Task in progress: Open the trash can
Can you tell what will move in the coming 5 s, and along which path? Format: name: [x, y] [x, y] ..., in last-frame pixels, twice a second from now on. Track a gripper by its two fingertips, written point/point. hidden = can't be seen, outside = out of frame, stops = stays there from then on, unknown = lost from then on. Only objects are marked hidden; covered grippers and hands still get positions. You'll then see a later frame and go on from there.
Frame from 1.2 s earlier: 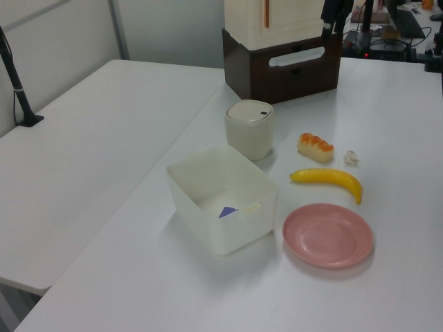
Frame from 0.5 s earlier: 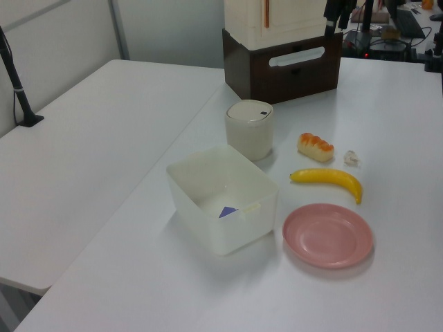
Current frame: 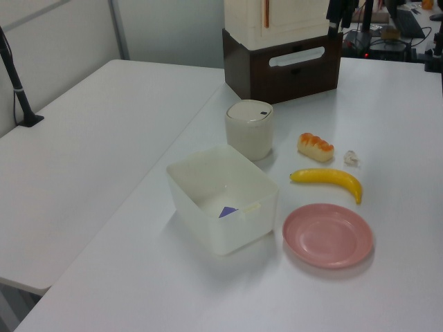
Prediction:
gripper: [345, 28]/[332, 37] [349, 27]/[337, 38] [350, 28]/[338, 39] [350, 28]/[338, 40] [349, 31]/[338, 42] [347, 41]/[340, 48] [316, 72]/[316, 73] [277, 85]/[277, 85] [261, 103]/[261, 103] [262, 111]/[262, 111] [263, 110]/[263, 110]

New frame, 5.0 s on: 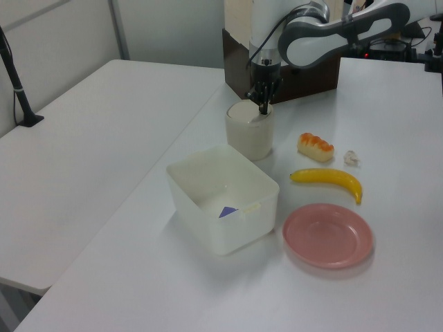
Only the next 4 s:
gripper: [263, 110]/[263, 111] [263, 109]/[263, 109] [273, 67]/[273, 67] [319, 36]/[319, 37] [349, 26]/[347, 28] [352, 19]/[342, 30] [351, 23]/[344, 35] [352, 21]/[344, 33] [353, 18]/[345, 30]

